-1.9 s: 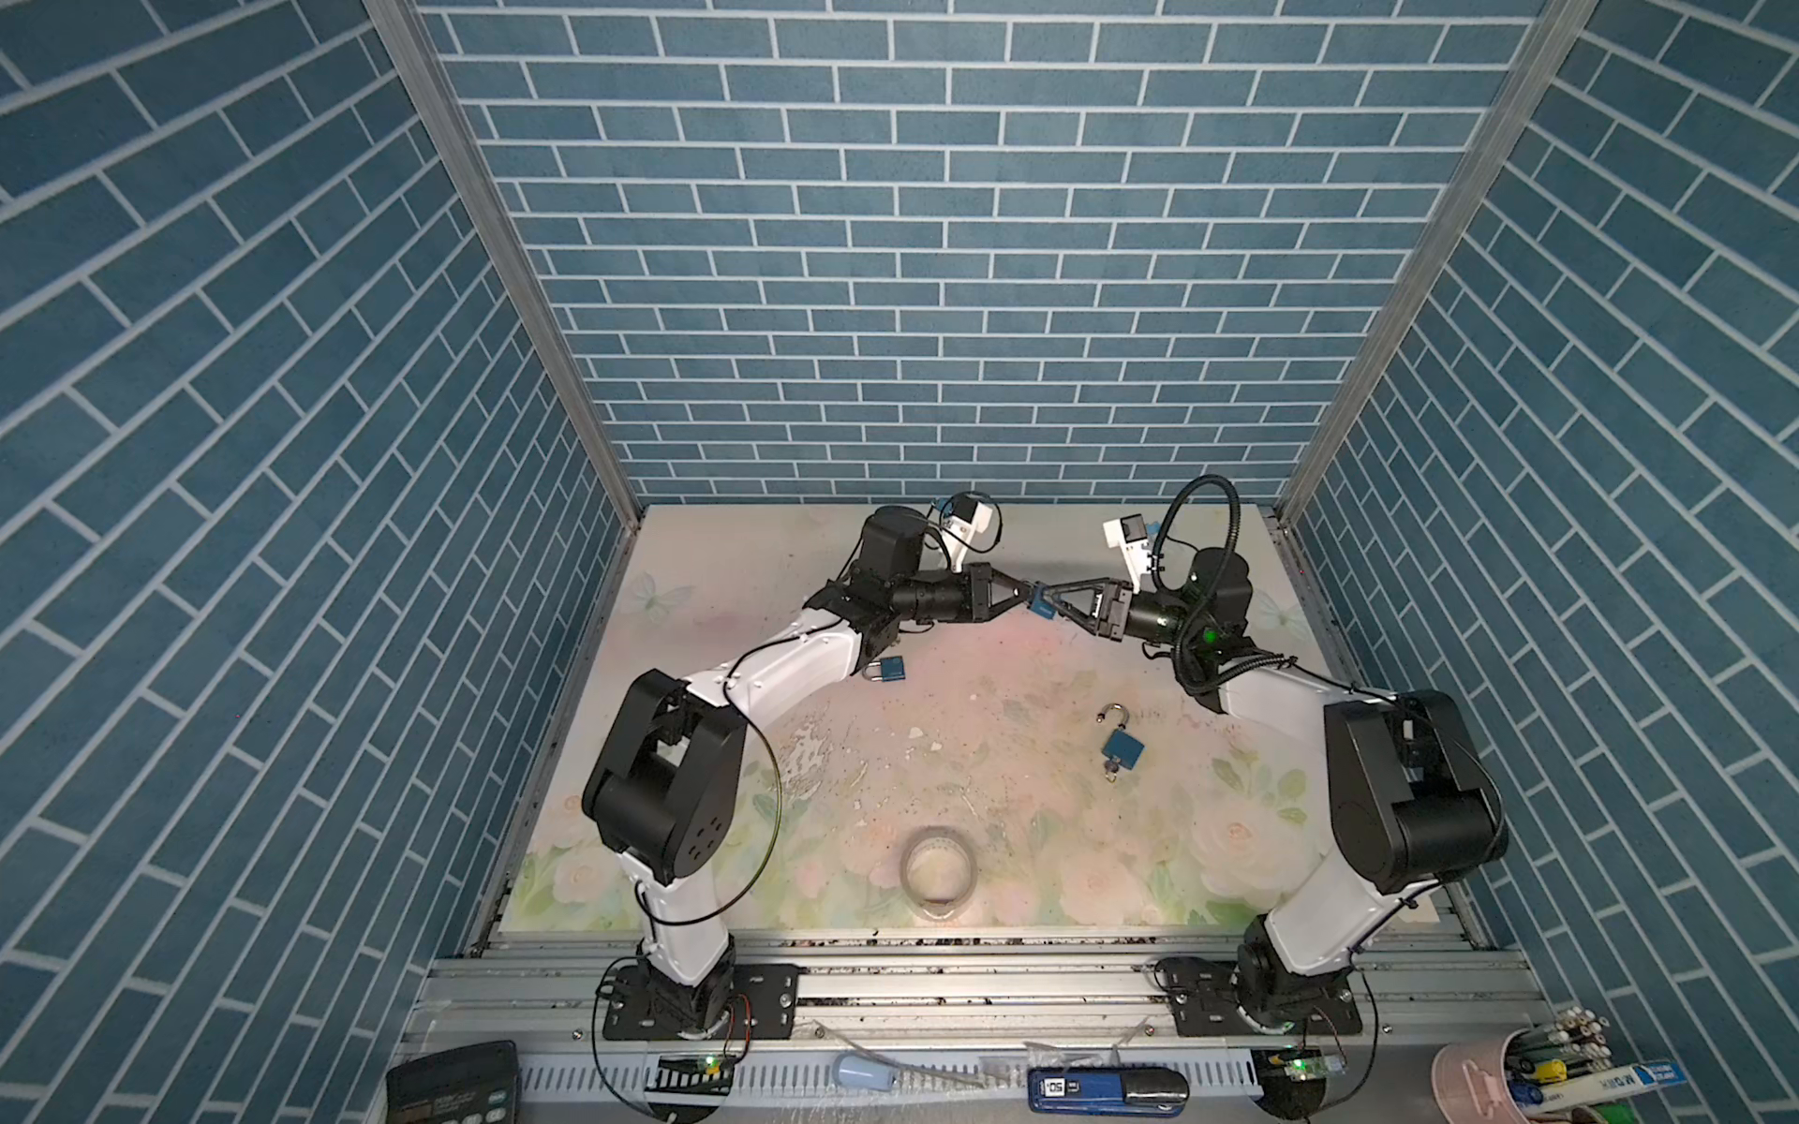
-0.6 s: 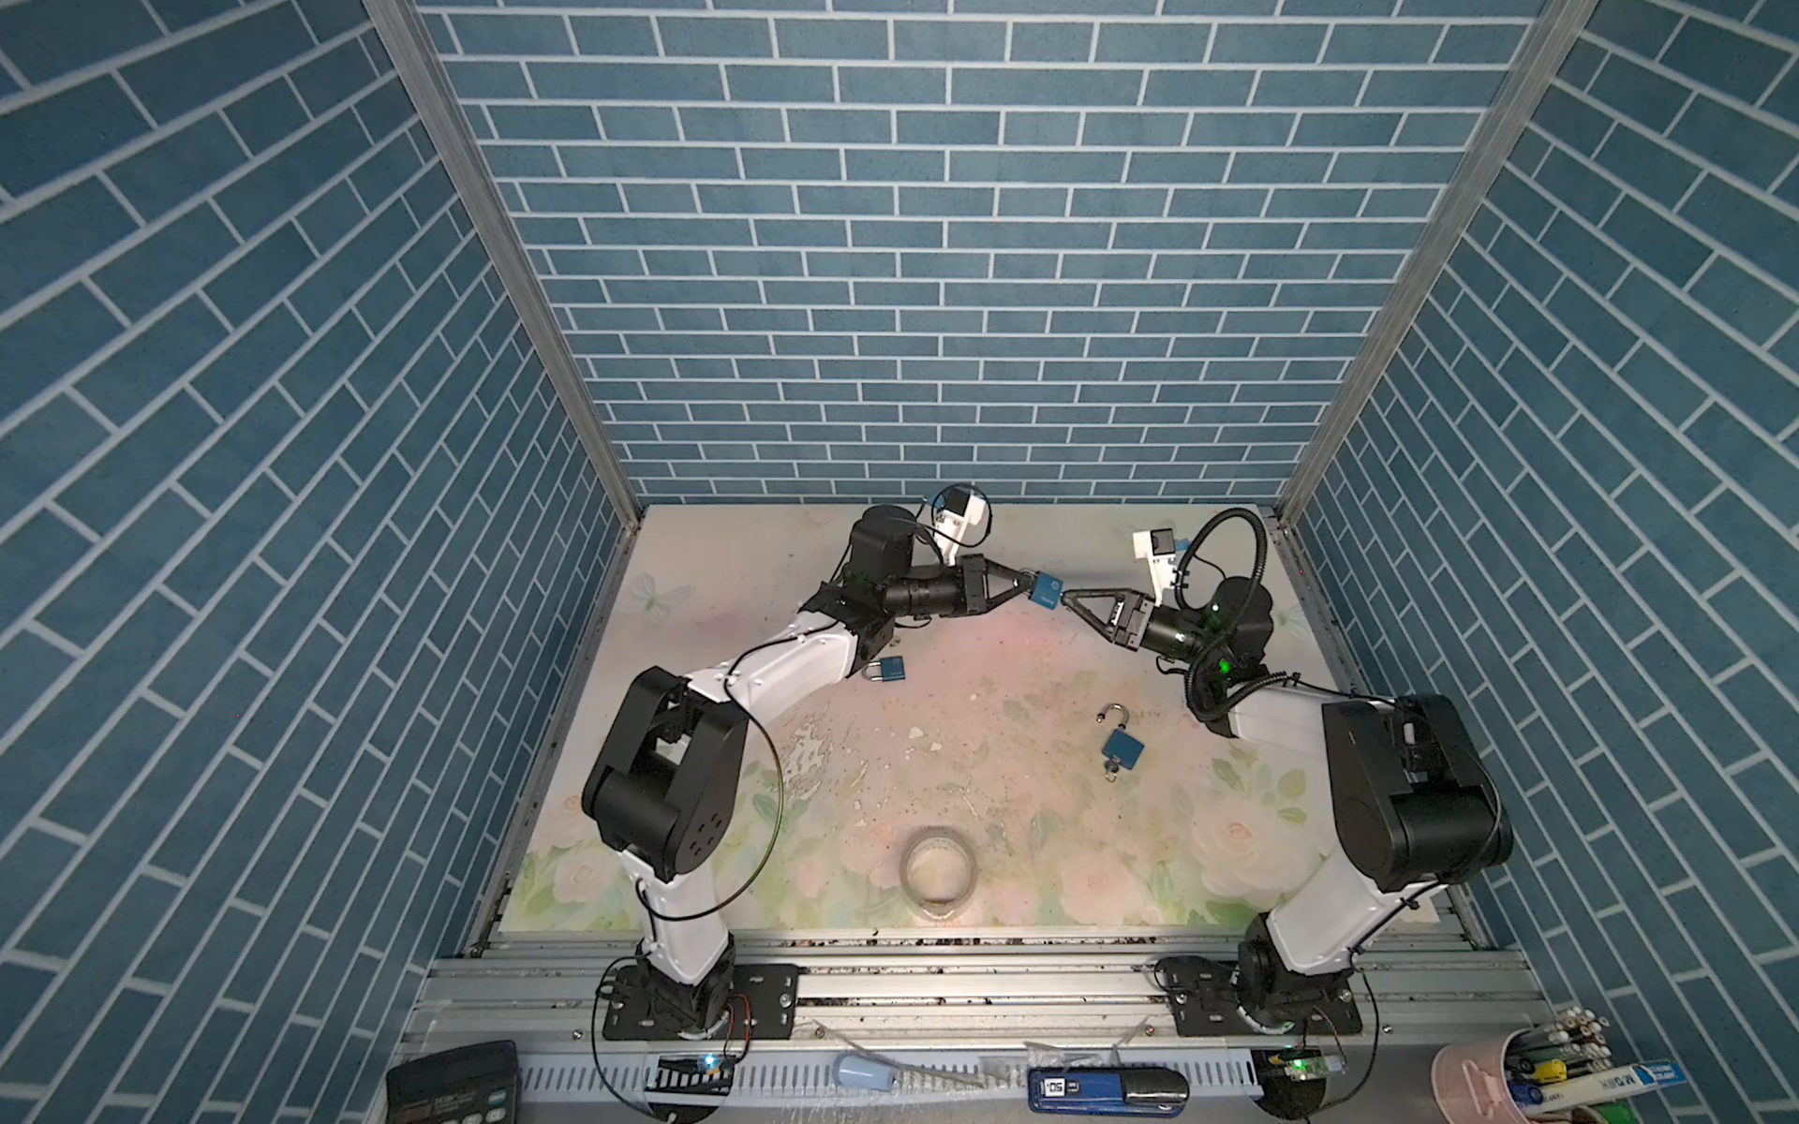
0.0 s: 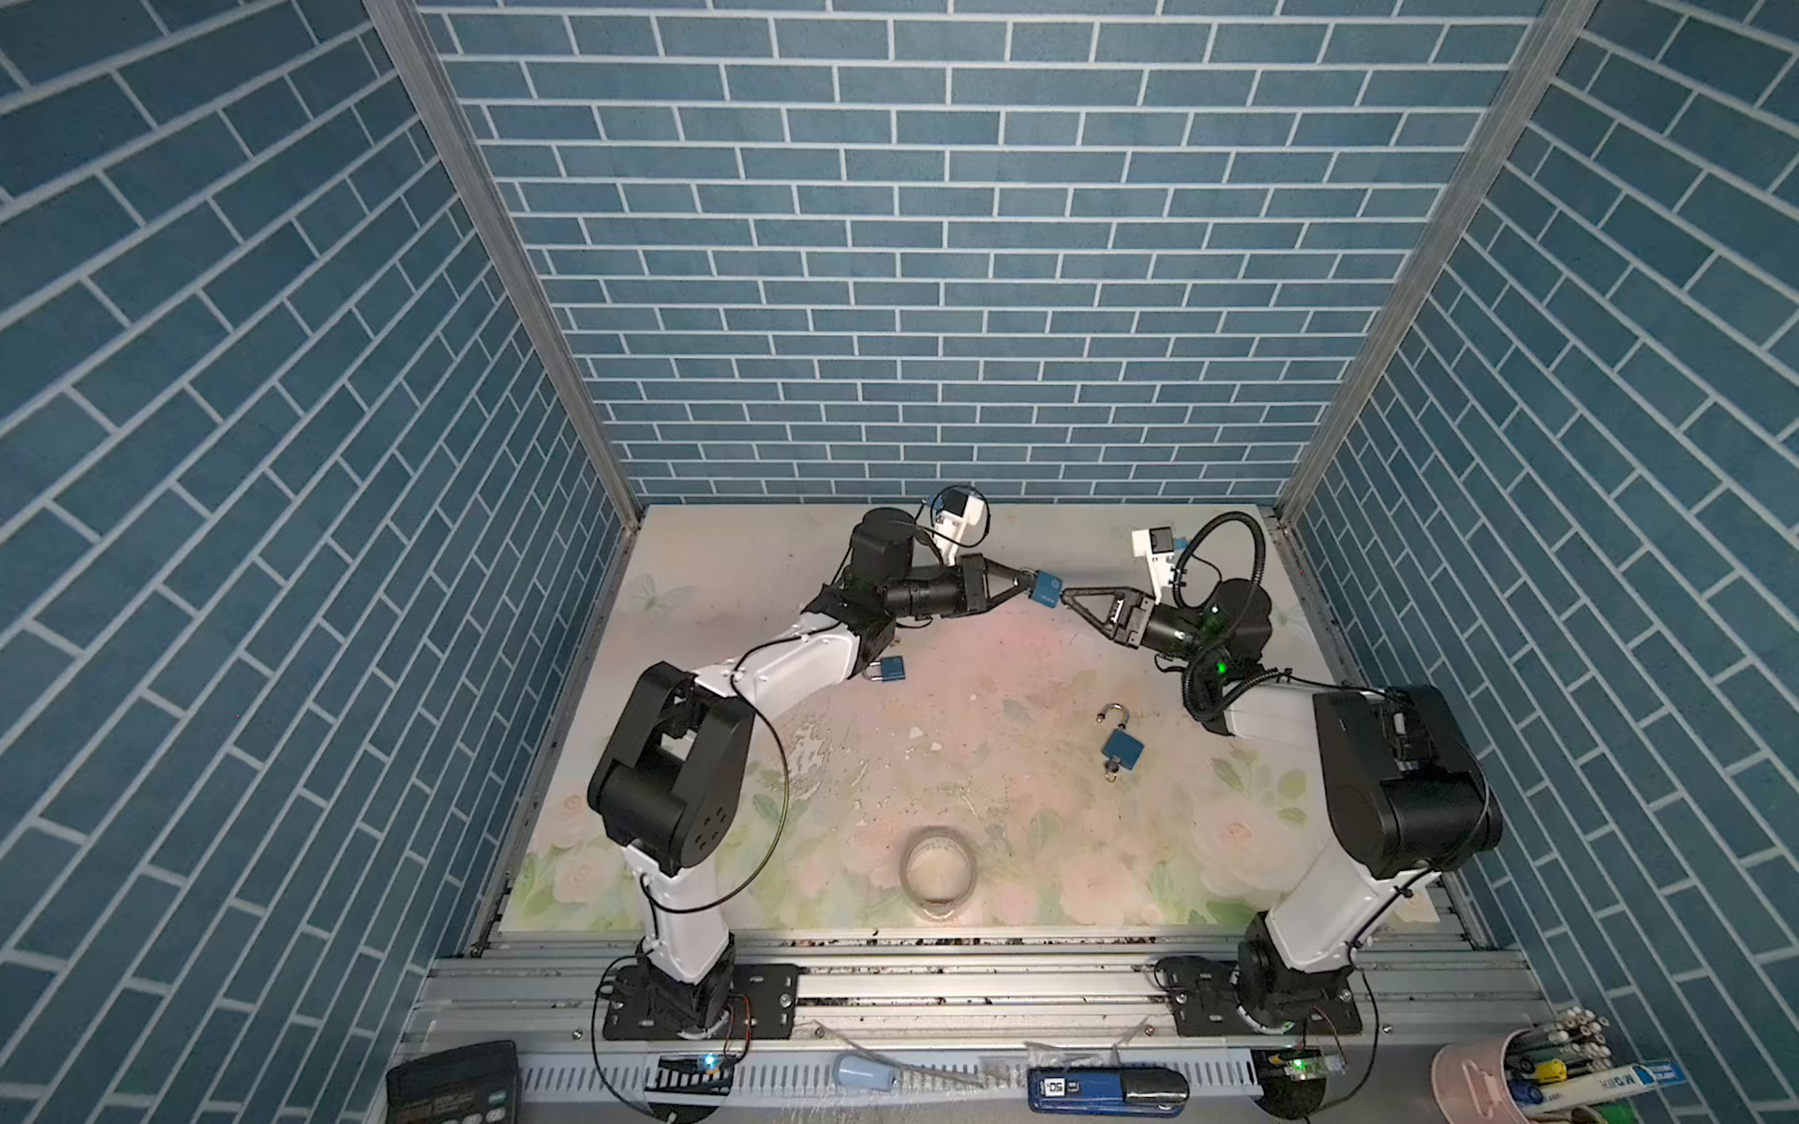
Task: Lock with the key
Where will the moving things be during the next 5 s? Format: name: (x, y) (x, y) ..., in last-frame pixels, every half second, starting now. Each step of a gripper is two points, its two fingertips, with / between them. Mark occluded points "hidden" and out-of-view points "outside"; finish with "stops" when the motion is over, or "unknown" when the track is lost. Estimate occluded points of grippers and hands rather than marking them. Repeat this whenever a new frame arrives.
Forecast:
small blue padlock: (1043, 584) (1043, 584) (1040, 588) (1035, 594) (1019, 598) (1004, 641) (992, 672) stops
small silver key: (1062, 593) (1065, 593) (1067, 598) (1070, 605) (1096, 614) (1115, 651) (1117, 666) (1095, 661) (1075, 658) (1060, 649) (1037, 651)
robot's left gripper: (1029, 582)/(1031, 581) (1031, 581)/(1033, 580) (1031, 582)/(1033, 582) (1025, 592)/(1026, 591) (1001, 582)/(1002, 580) (995, 629)/(996, 628) (988, 661)/(990, 661) (984, 671)/(986, 671) (979, 665)/(991, 666) (961, 647)/(983, 648) (934, 584)/(963, 587)
robot's right gripper: (1065, 593)/(1066, 593) (1064, 593)/(1064, 593) (1066, 594)/(1066, 594) (1075, 606)/(1075, 606) (1104, 615)/(1104, 615) (1127, 651)/(1128, 652) (1127, 671)/(1128, 671) (1101, 678)/(1102, 679) (1083, 663)/(1084, 664) (1069, 656)/(1070, 657) (1042, 651)/(1043, 652)

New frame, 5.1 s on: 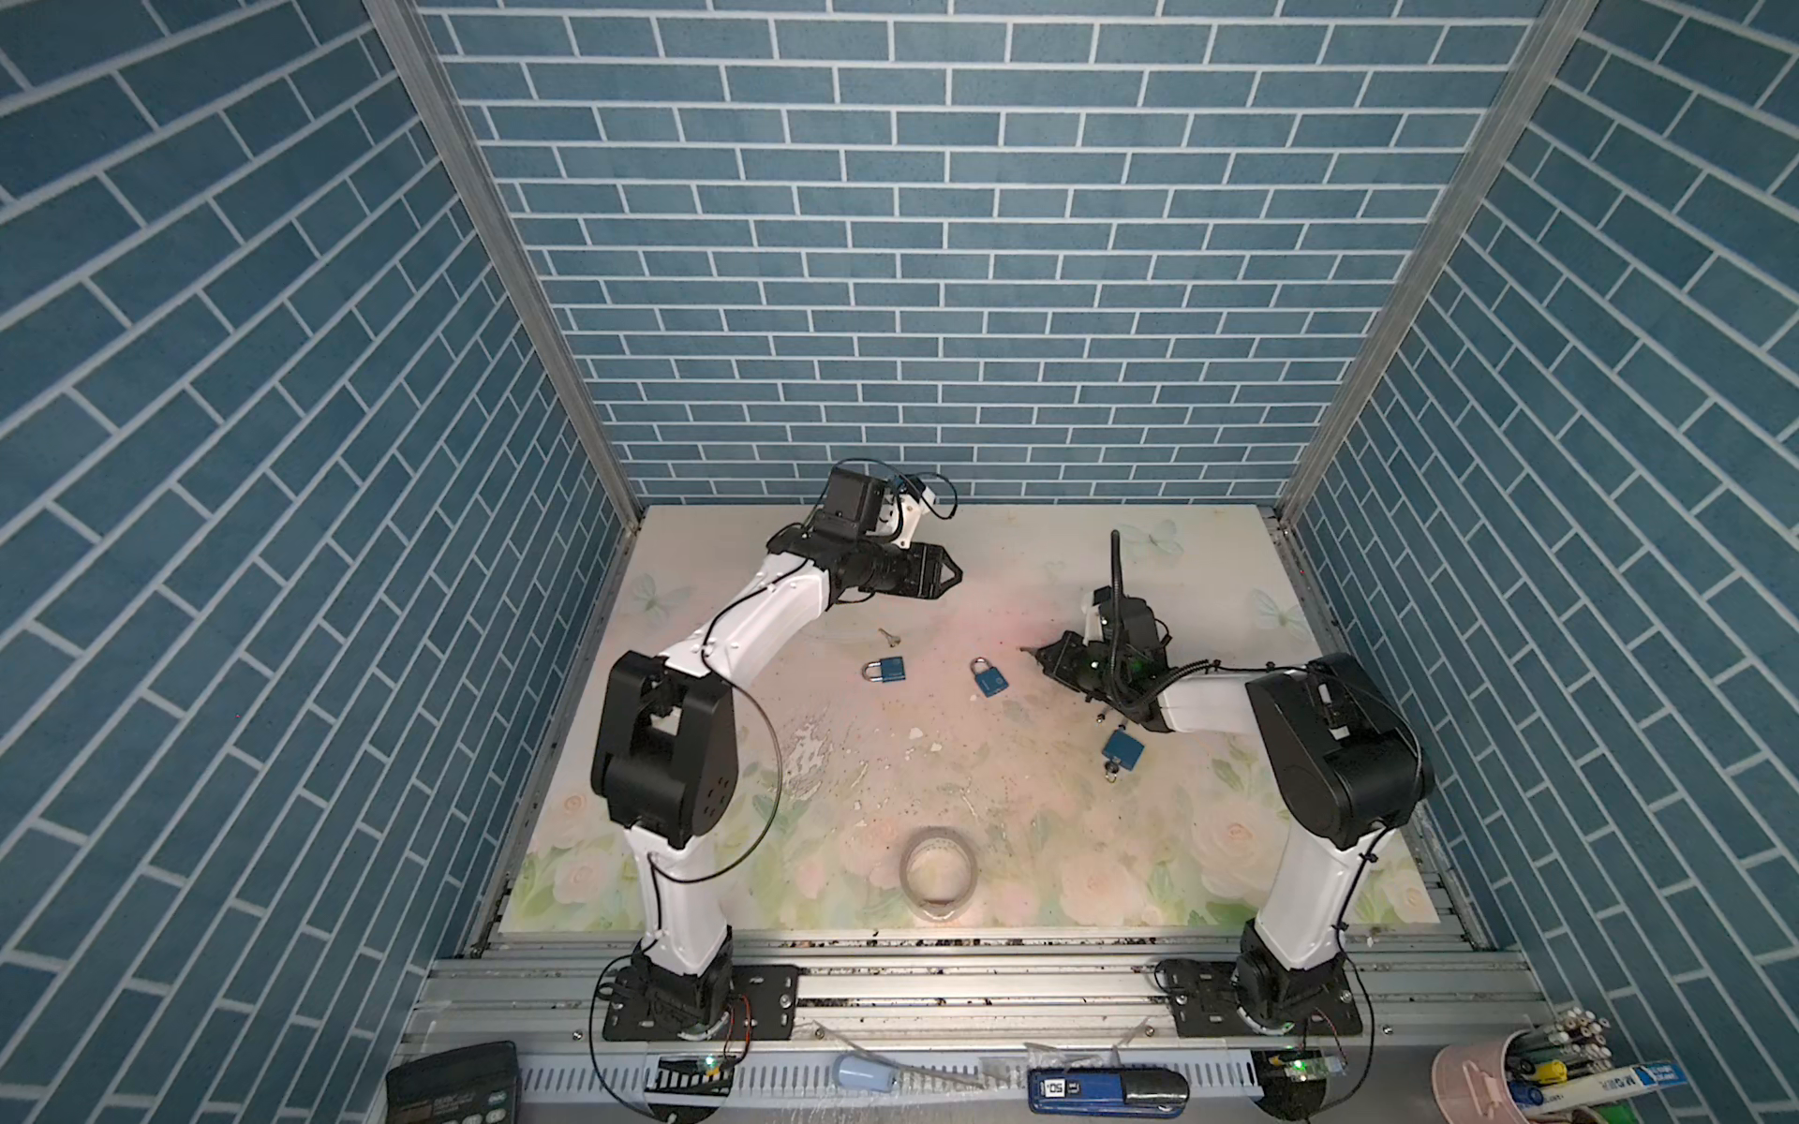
robot's left gripper: (928, 573)/(959, 576) (906, 593)/(944, 591) (935, 588)/(968, 590) (925, 581)/(966, 594) (899, 604)/(951, 614) (926, 642)/(989, 658) (958, 676)/(1027, 697) (1041, 707)/(1109, 736) (1076, 732)/(1136, 760) (1104, 742)/(1157, 768) (1098, 732)/(1140, 753)
robot's right gripper: (1038, 653)/(1039, 654) (1018, 659)/(1019, 660) (1012, 658)/(1015, 660) (1003, 649)/(1031, 664) (1020, 658)/(1074, 681) (1092, 645)/(1157, 672) (1190, 711)/(1270, 742) (1248, 746)/(1330, 793) (1261, 759)/(1337, 816) stops

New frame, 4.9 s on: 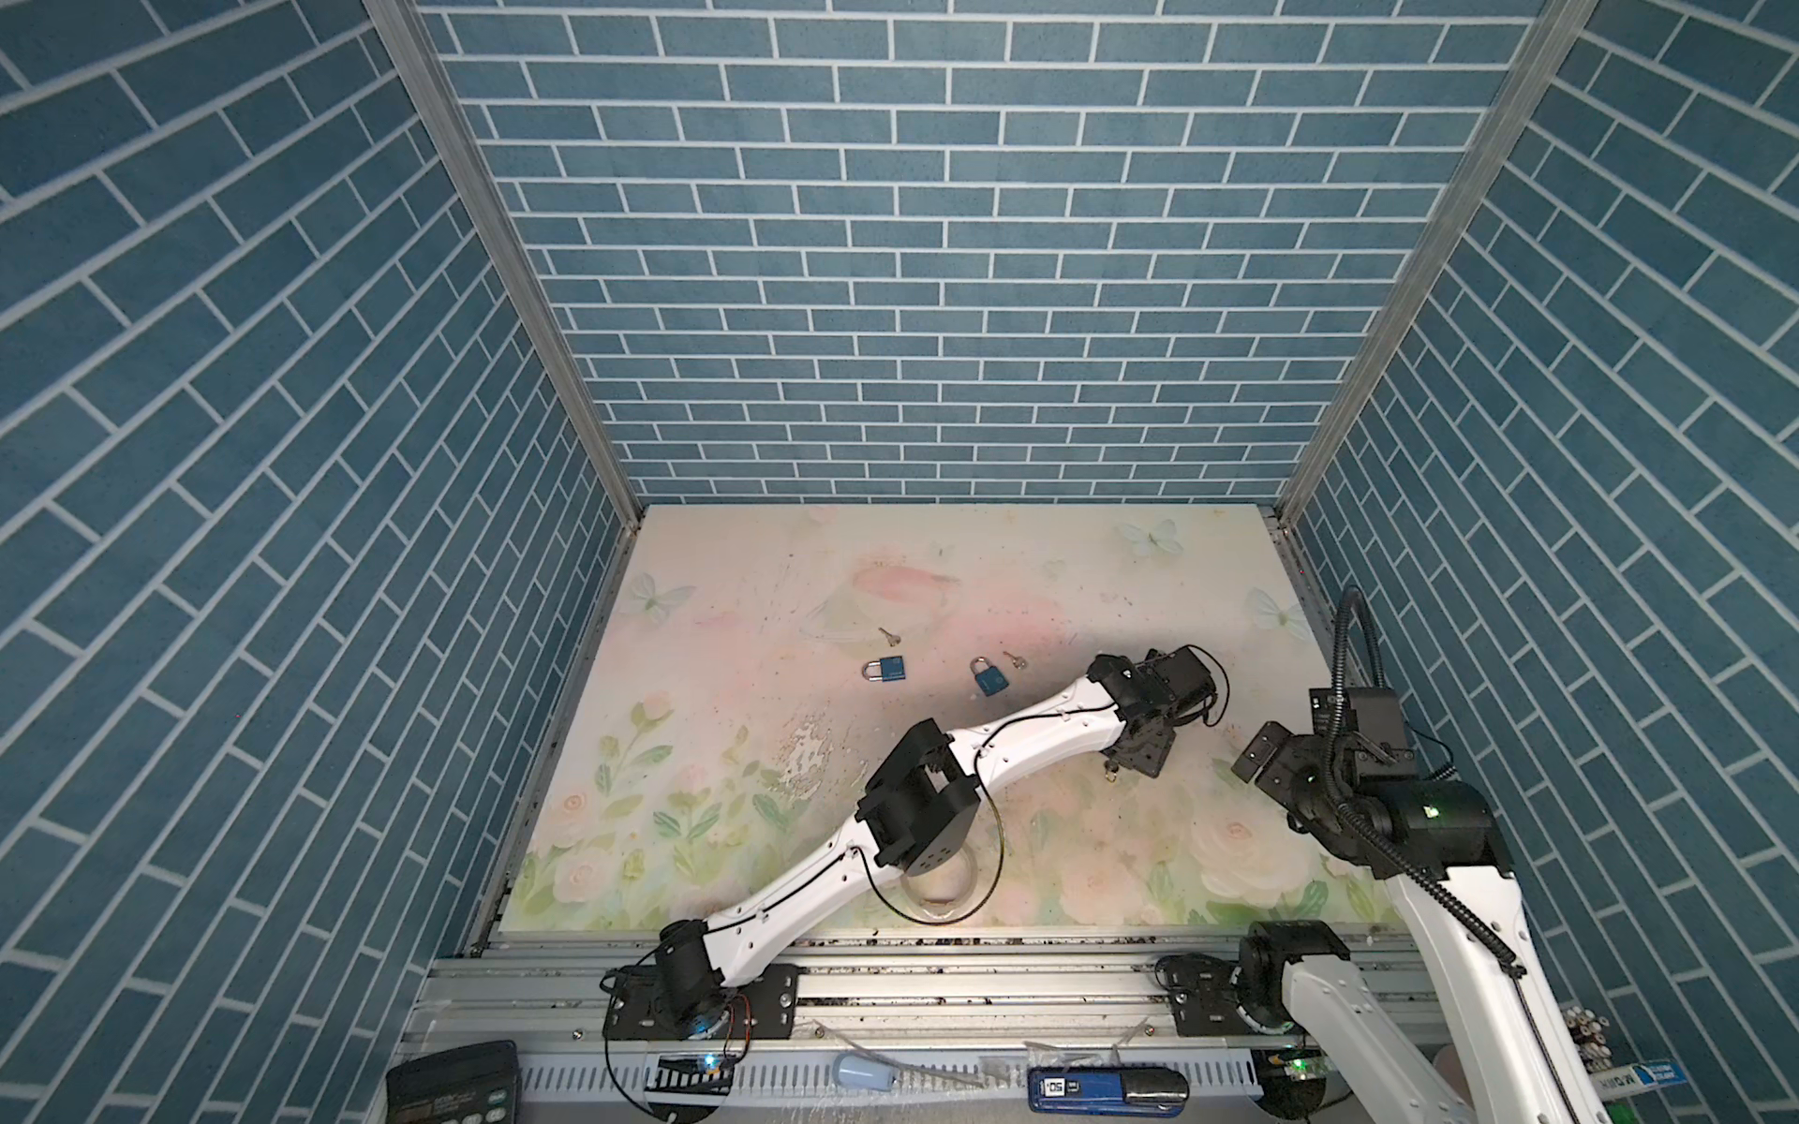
large blue padlock with key: (1119, 742) (1113, 740) (1098, 732) (1054, 697) (1049, 659) (1043, 628) (1032, 624) stops
robot's left gripper: (1099, 734)/(1143, 756) (1098, 731)/(1133, 749) (1086, 735)/(1115, 749) (1043, 695)/(1074, 702) (1031, 626)/(1063, 622) (1027, 625)/(1059, 616) (1019, 621)/(1049, 606) (1015, 610)/(1042, 592) stops
robot's right gripper: (1252, 756)/(1326, 811) (1254, 749)/(1326, 805) (1248, 745)/(1319, 800) (1241, 712)/(1307, 760) (1173, 702)/(1217, 735) (1082, 660)/(1125, 677) (1052, 624)/(1088, 632) (1038, 625)/(1070, 631) (1032, 621)/(1060, 625) (1026, 610)/(1050, 613) (1027, 605)/(1047, 608)

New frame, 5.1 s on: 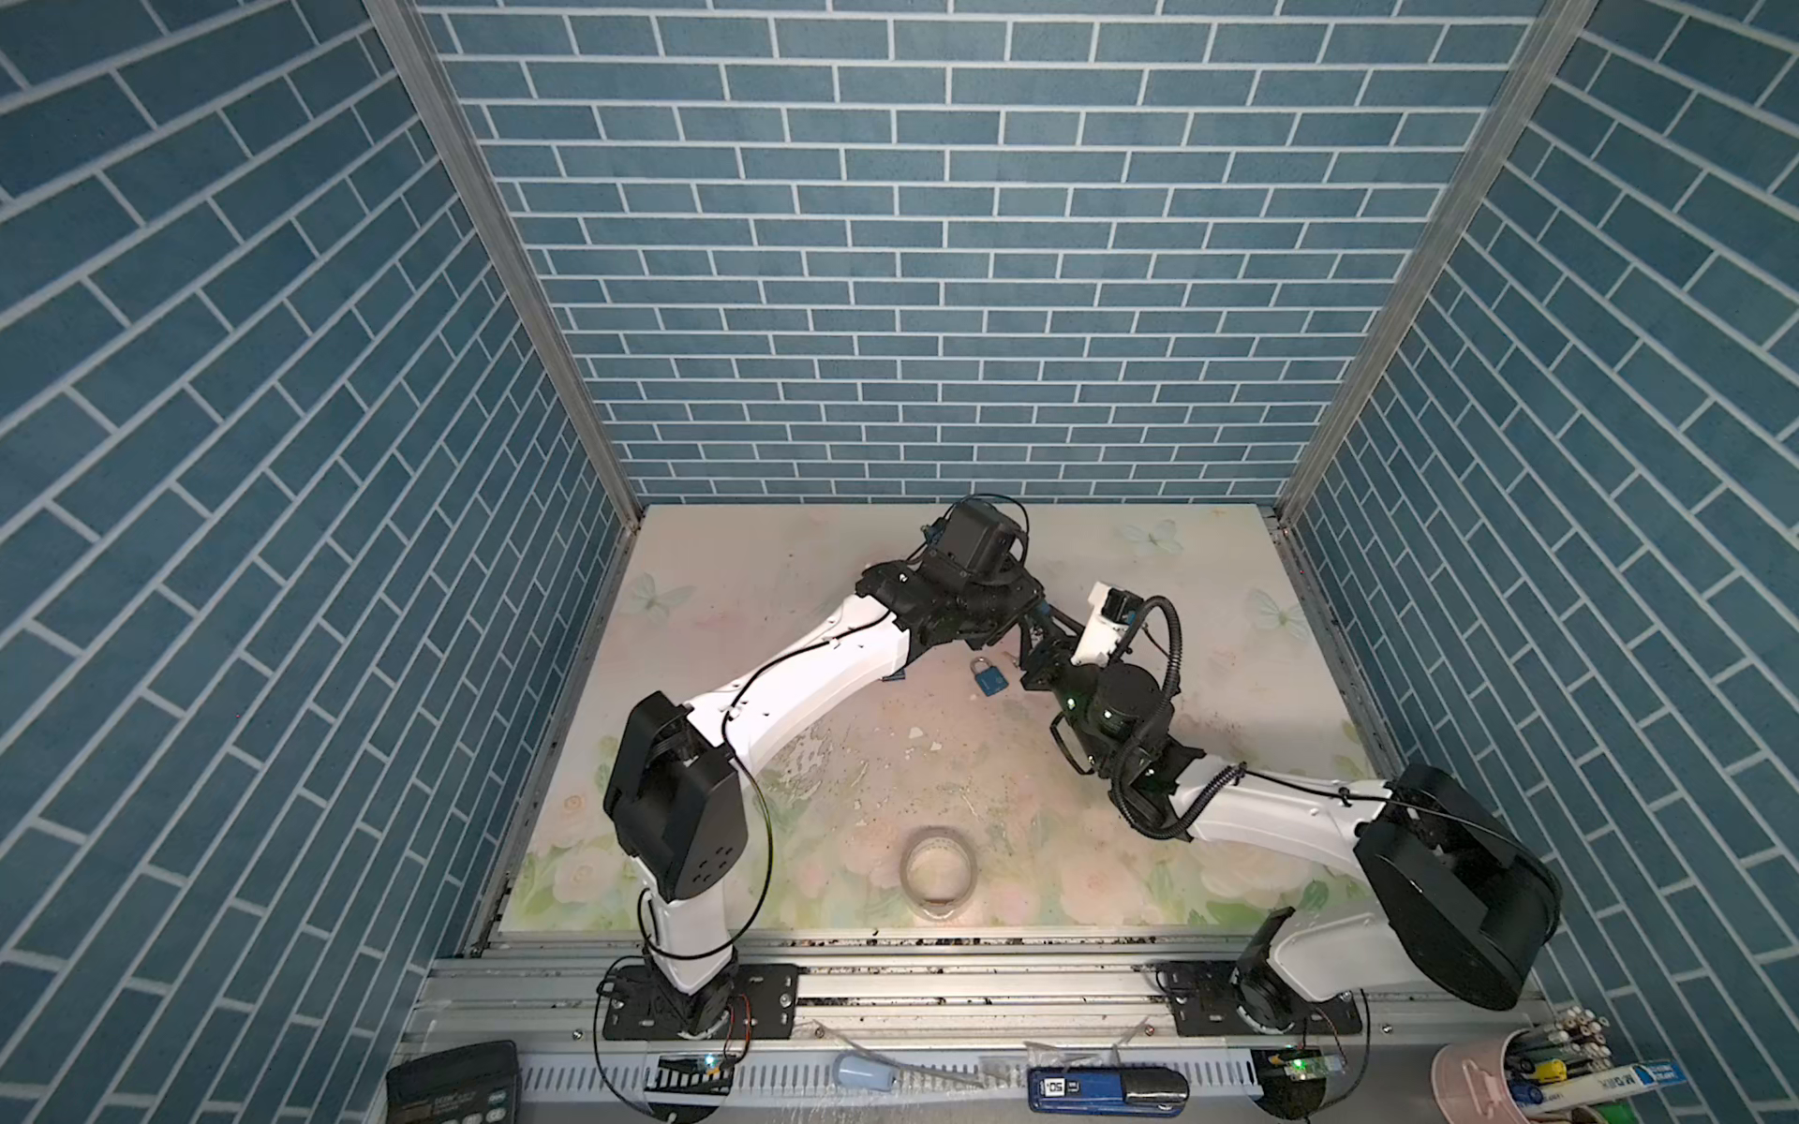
robot's left gripper: (1015, 610)/(1039, 587) (1017, 610)/(1040, 587) (1010, 611)/(1037, 584) (927, 619)/(961, 587) (948, 641)/(968, 623) (959, 634)/(976, 622) stops
robot's right gripper: (1027, 604)/(1047, 607) (1031, 602)/(1044, 604) (1035, 600)/(1042, 600) (1063, 592)/(1069, 592) (1035, 604)/(1038, 603) stops

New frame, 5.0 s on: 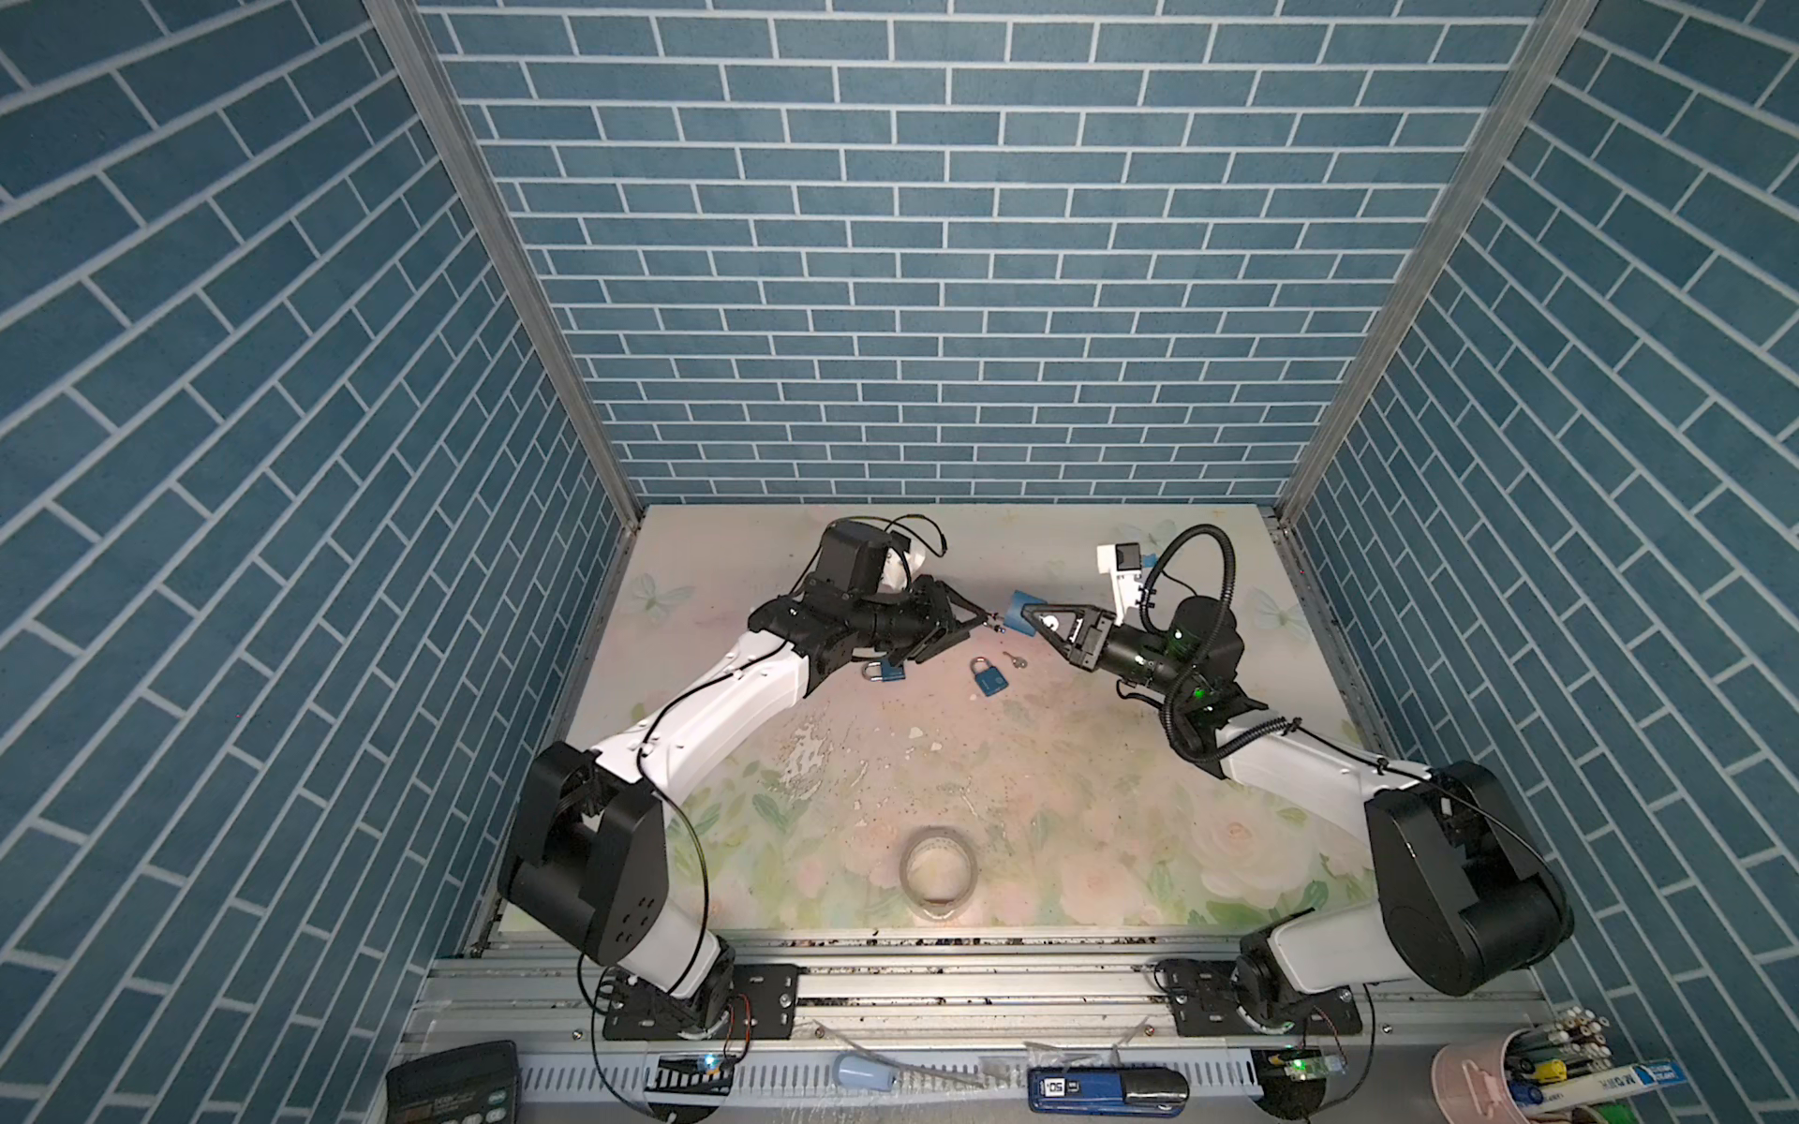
large blue padlock with key: (1015, 613) (1015, 613) (1015, 613) (1015, 611) (1015, 610) (1015, 610) (1012, 607) (1006, 603) (1008, 587) (1013, 577) (1019, 572)
robot's left gripper: (969, 630)/(985, 616) (973, 623)/(988, 608) (979, 614)/(993, 600) (984, 602)/(997, 589) (989, 596)/(998, 587) (991, 593)/(996, 589) (992, 586)/(995, 584) (984, 580)/(987, 578) (983, 566)/(985, 564) stops
robot's right gripper: (1025, 609)/(1027, 609) (1024, 609)/(1026, 609) (1024, 610)/(1026, 610) (1021, 613)/(1023, 613) (1022, 611)/(1024, 611) (1022, 609)/(1024, 609) (1023, 609)/(1025, 609) (1019, 601)/(1020, 603) (1022, 581)/(1023, 585) (1026, 569)/(1027, 574) (1030, 563)/(1031, 568)

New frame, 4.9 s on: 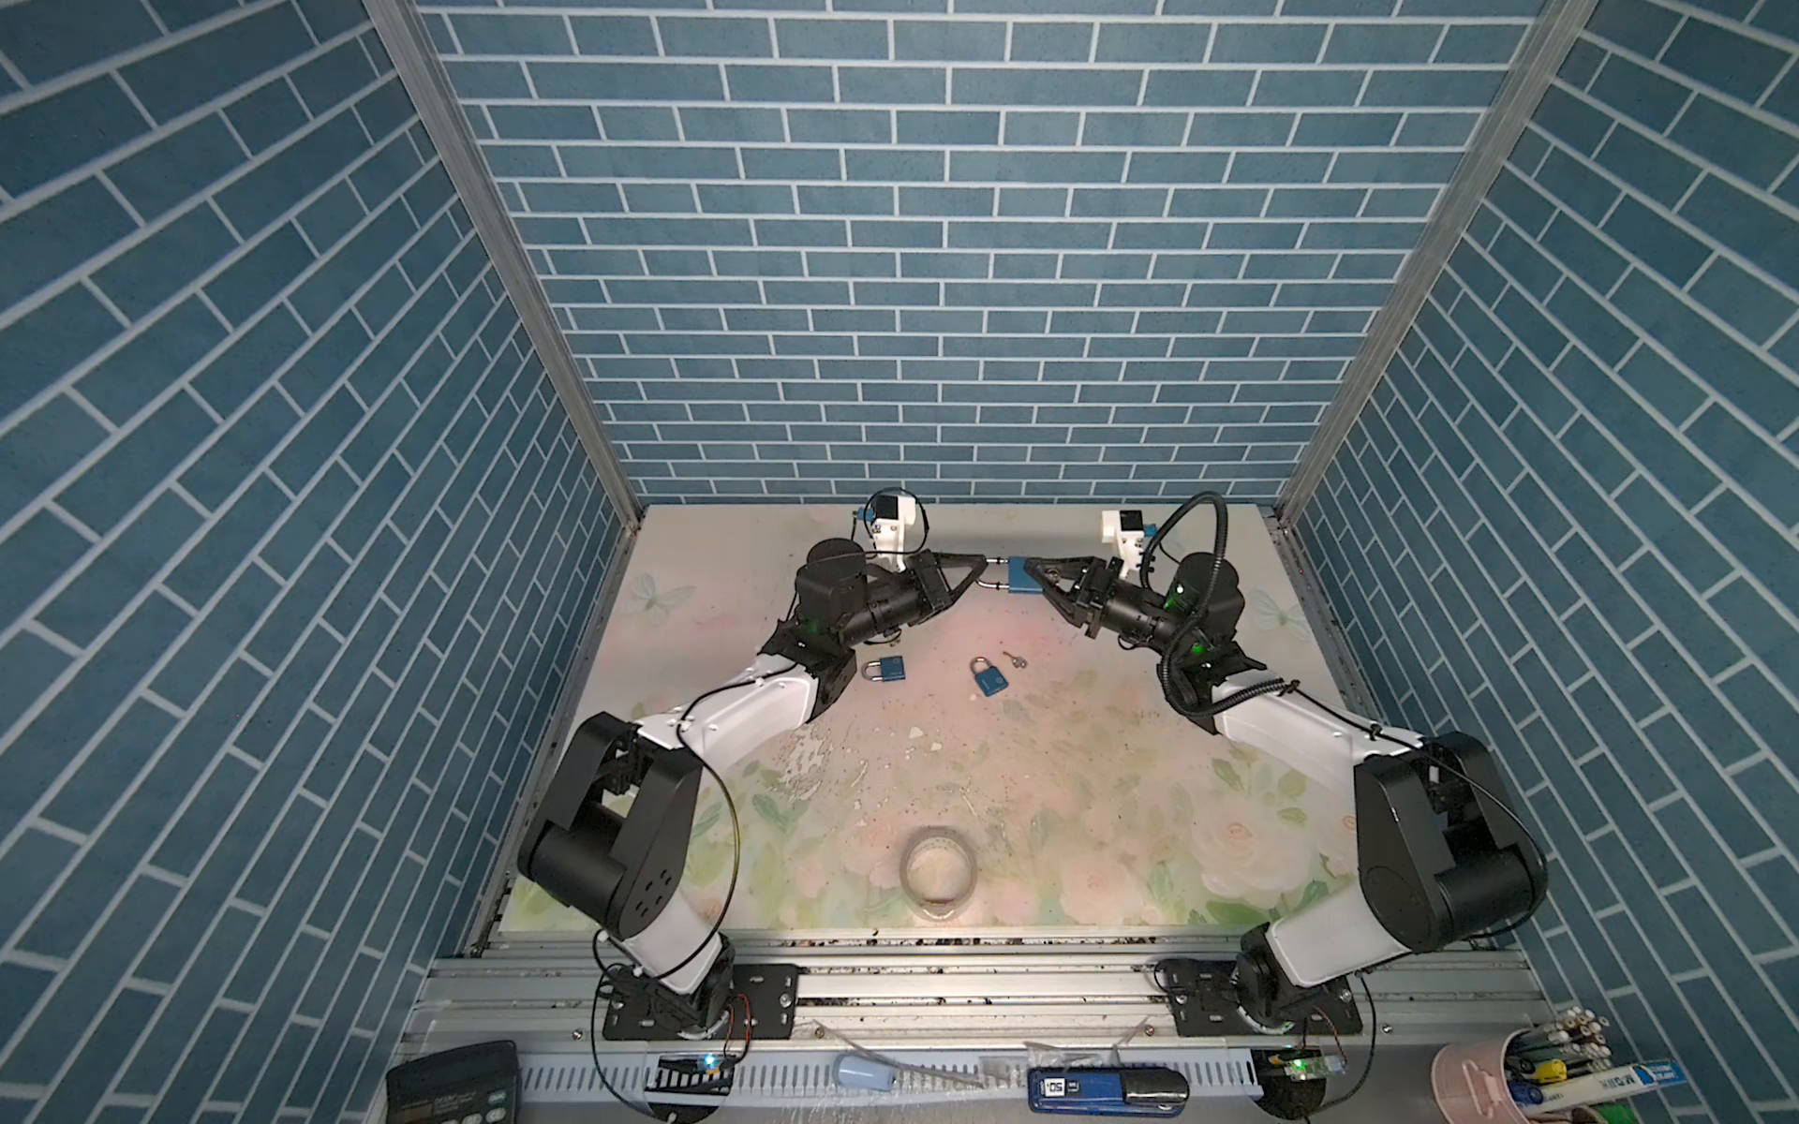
large blue padlock with key: (1018, 573) (1023, 570) (1020, 568) (1017, 560) (1013, 552) (1014, 544) (1024, 547) (1022, 568) (1008, 588) (1003, 600) (1001, 607)
robot's left gripper: (987, 566)/(989, 564) (994, 562)/(996, 561) (994, 563)/(997, 562) (991, 560)/(993, 558) (990, 548)/(993, 546) (992, 541)/(995, 539) (1003, 549)/(1006, 546) (1034, 598)/(1037, 596) (1011, 613)/(1014, 612) (993, 627)/(996, 625) (985, 636)/(988, 635)
robot's right gripper: (1029, 564)/(1029, 569) (1032, 561)/(1032, 566) (1028, 561)/(1029, 565) (1023, 556)/(1023, 561) (1018, 545)/(1019, 549) (1017, 538)/(1018, 543) (1022, 528)/(1023, 533) (996, 553)/(998, 555) (980, 568)/(983, 570) (981, 581)/(984, 582) (988, 593)/(990, 596)

